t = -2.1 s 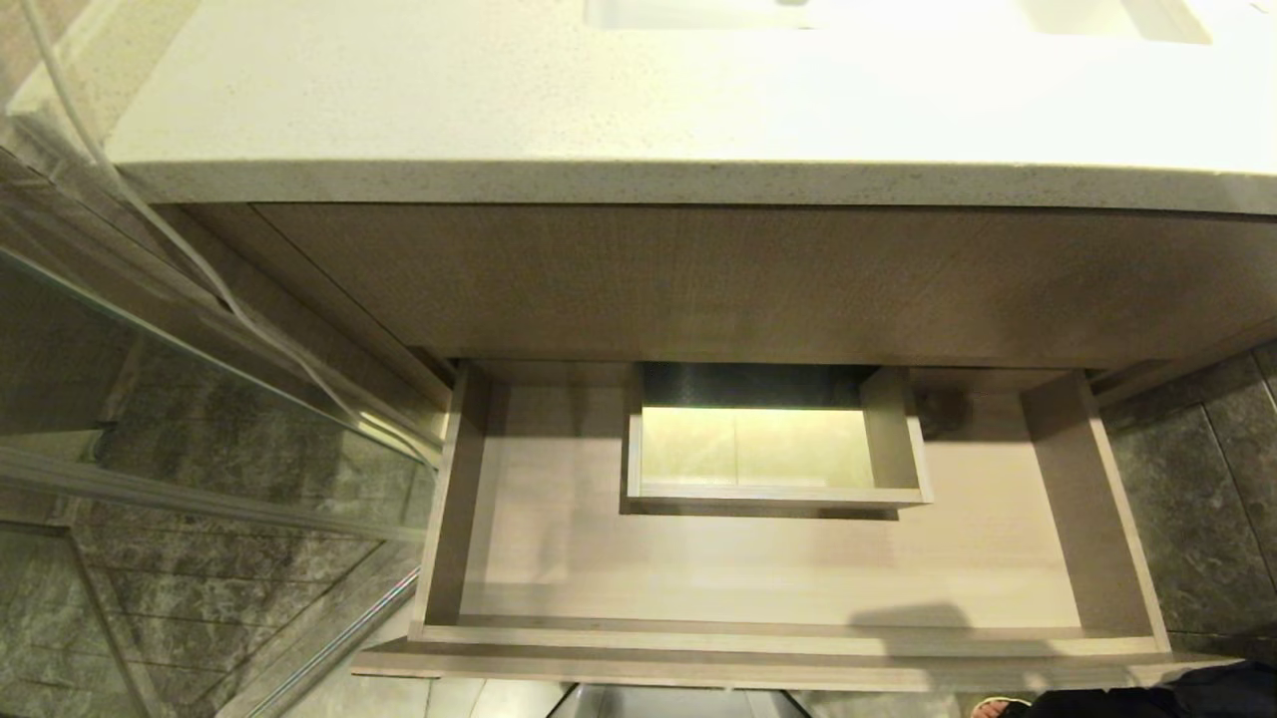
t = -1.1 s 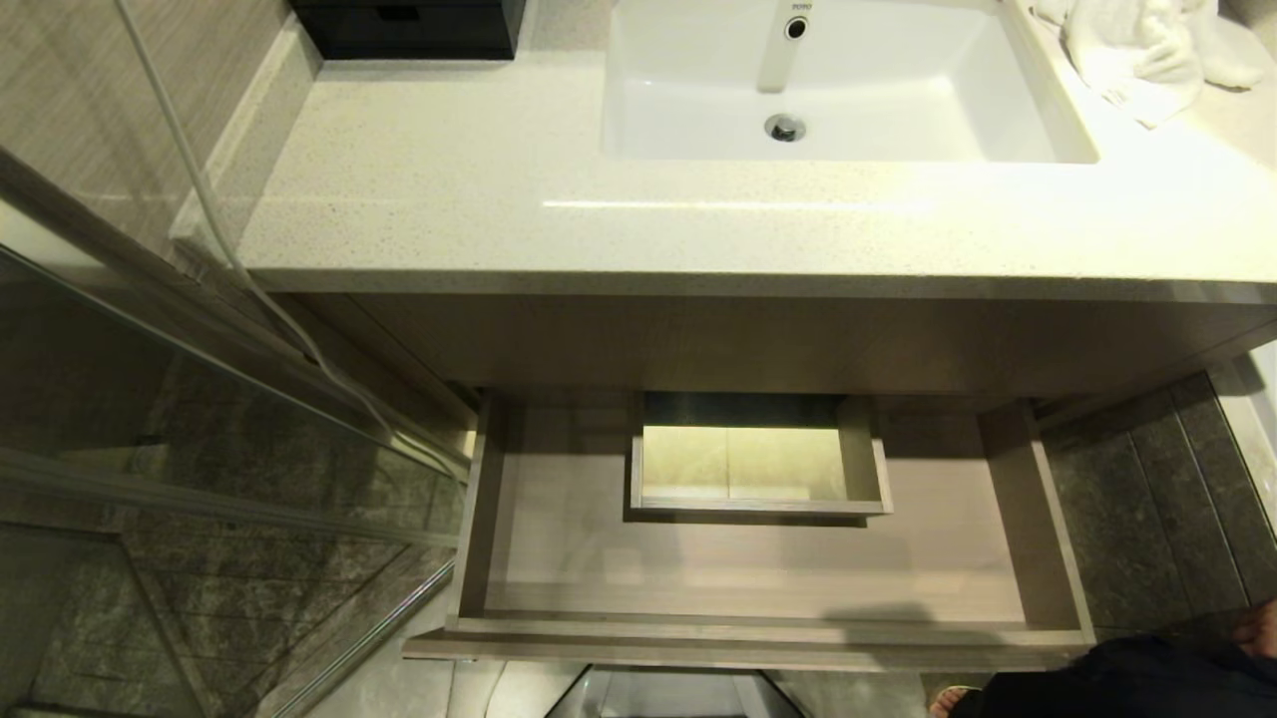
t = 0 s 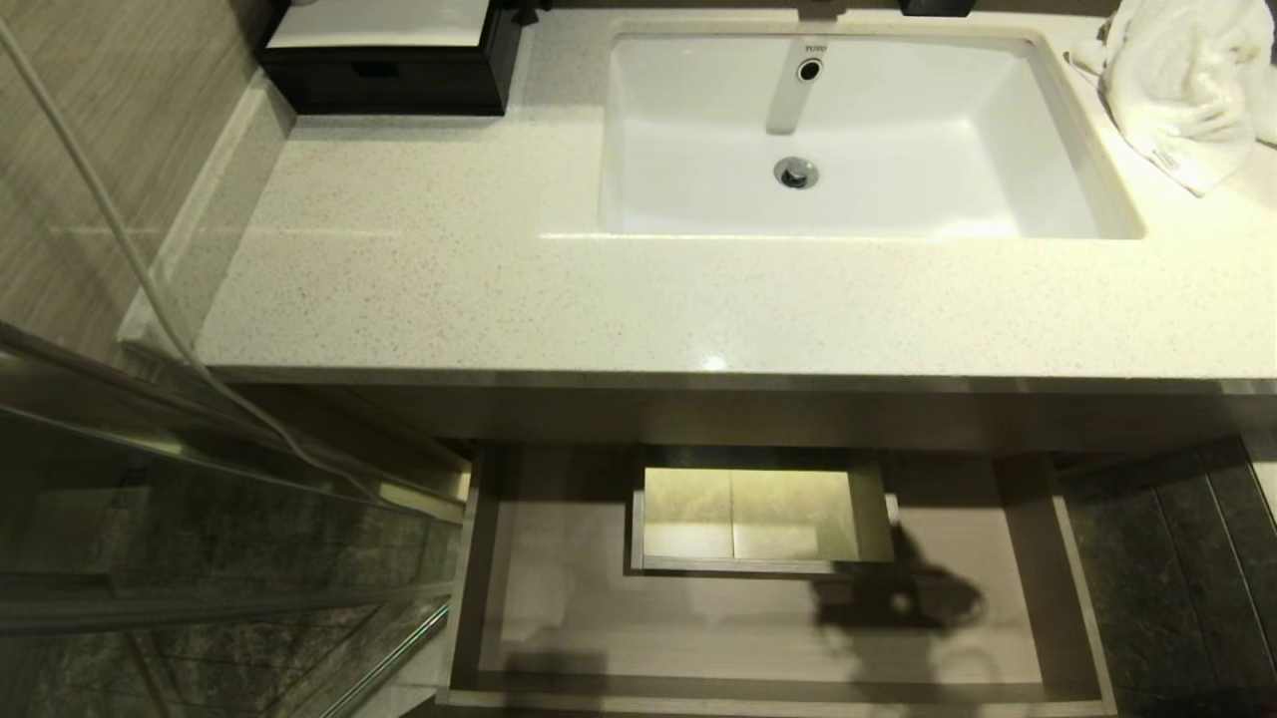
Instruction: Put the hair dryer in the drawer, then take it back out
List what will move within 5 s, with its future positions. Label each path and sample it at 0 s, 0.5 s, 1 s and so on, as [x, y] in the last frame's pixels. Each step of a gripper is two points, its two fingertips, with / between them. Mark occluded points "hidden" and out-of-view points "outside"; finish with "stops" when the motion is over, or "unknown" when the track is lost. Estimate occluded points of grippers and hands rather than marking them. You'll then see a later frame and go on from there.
white hair dryer: hidden hidden [1275, 247] [1275, 232] [1267, 291] [1205, 291] [1113, 301] [1031, 314] [992, 331] [983, 345] [972, 350]
light wooden drawer: [770, 566] [772, 589] [774, 608] stops
robot's right gripper: outside outside [1268, 218]/outside [1264, 245]/[1265, 182] [1232, 330]/[1218, 273] [1136, 336]/[1121, 285] [1056, 330]/[1046, 282] [1004, 338]/[1005, 296] [964, 361]/[964, 320] [952, 377]/[944, 333] [946, 378]/[939, 334]

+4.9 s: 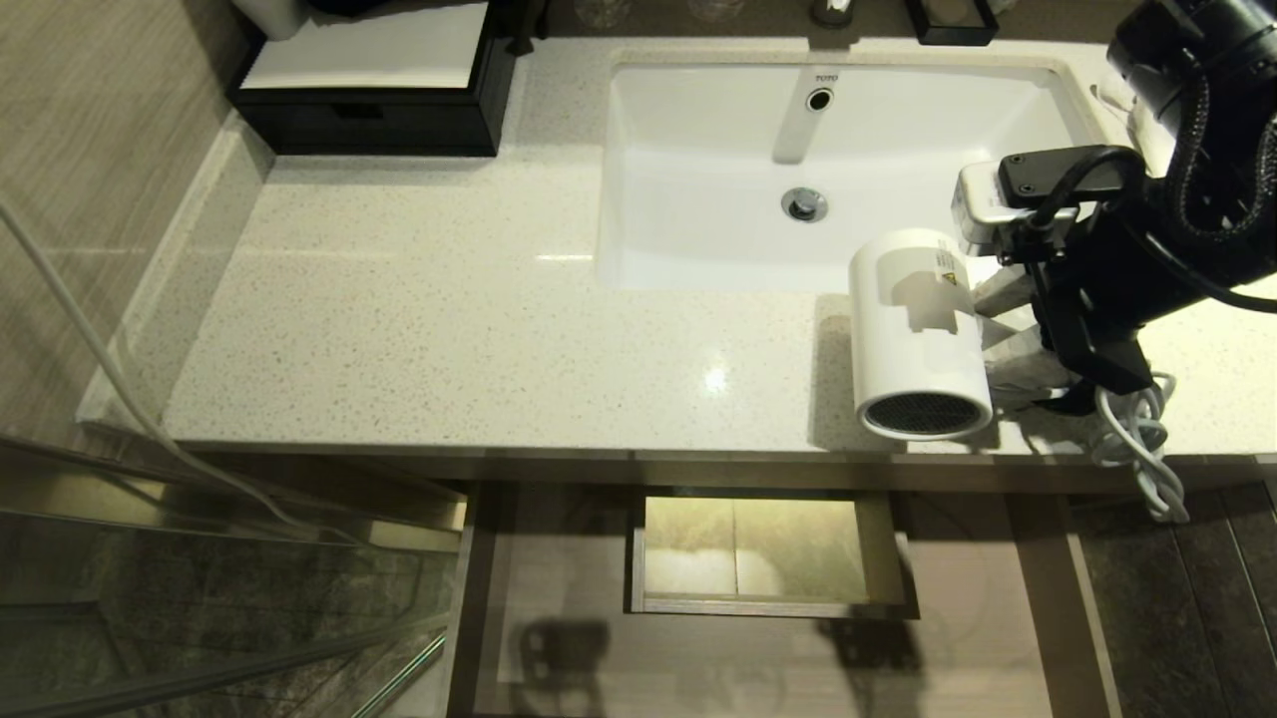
white hair dryer: [978, 347] [938, 365] [938, 365] [938, 365] [938, 365] [908, 286] [883, 209] [863, 146] [861, 98] [873, 55] [898, 7]
light wooden drawer: [774, 608] [774, 608] [774, 608] [774, 608] [774, 608] [770, 562] [763, 526] [758, 478] [757, 451] [761, 441] [769, 430]
robot's right gripper: [946, 377]/[939, 334] [948, 397]/[937, 327] [965, 400]/[956, 296] [1076, 361]/[1077, 289] outside outside outside outside outside outside outside

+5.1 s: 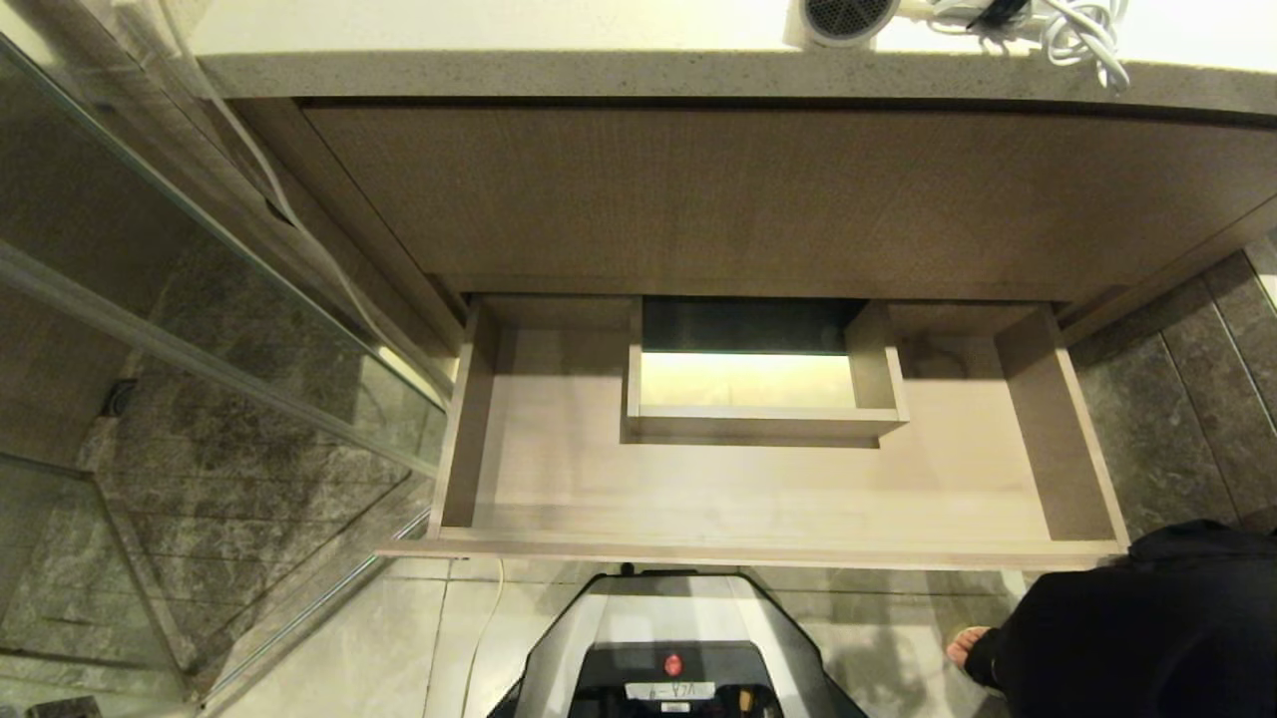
light wooden drawer: [770, 429] [783, 421] [796, 445] [805, 466] [814, 483] [817, 491] [818, 493] [818, 493] [818, 493] [818, 482] [816, 451]

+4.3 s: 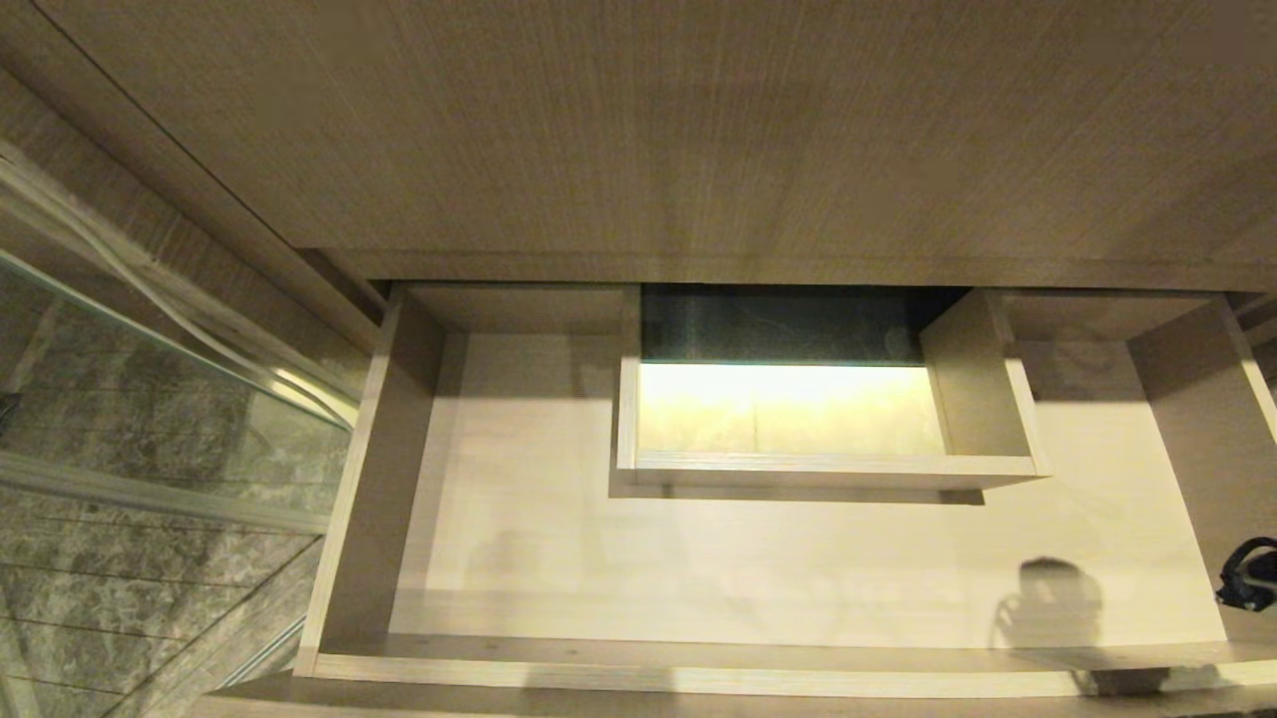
light wooden drawer: [818, 493] [817, 461] [815, 430] [810, 364] [798, 243] [793, 200] [792, 189] stops
robot's right gripper: outside outside outside [1191, 573]/[1193, 572] [1131, 412]/[1133, 411] [1152, 427]/[1154, 426] [1192, 415]/[1195, 413] outside outside outside outside

